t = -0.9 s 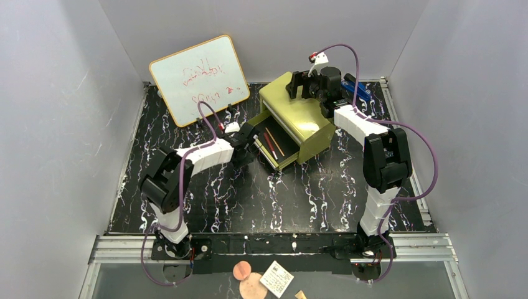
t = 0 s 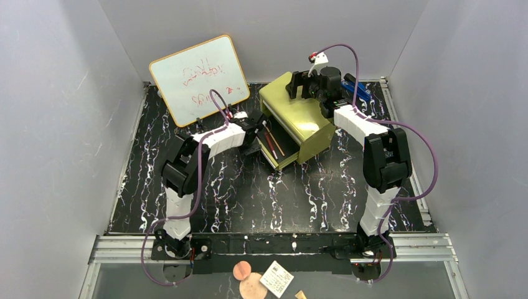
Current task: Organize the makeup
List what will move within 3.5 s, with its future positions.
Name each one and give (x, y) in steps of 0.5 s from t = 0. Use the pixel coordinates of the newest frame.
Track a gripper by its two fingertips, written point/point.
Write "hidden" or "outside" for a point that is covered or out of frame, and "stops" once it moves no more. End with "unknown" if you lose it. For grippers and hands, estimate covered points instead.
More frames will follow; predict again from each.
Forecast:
yellow-green drawer with makeup pencils: (278, 140) (293, 132) stops
left gripper: (262, 135)/(259, 126) (279, 131)/(275, 122) (278, 131)/(274, 122) (274, 141)/(270, 130) (261, 140)/(258, 120) (242, 132)/(242, 108) (217, 119)/(214, 90) (215, 117)/(211, 88)
right gripper: (291, 97)/(288, 87) (291, 97)/(288, 87) (291, 98)/(288, 87) (291, 99)/(288, 88) (294, 103)/(292, 91) (306, 115)/(305, 104) (315, 120)/(312, 108) (316, 121)/(313, 109)

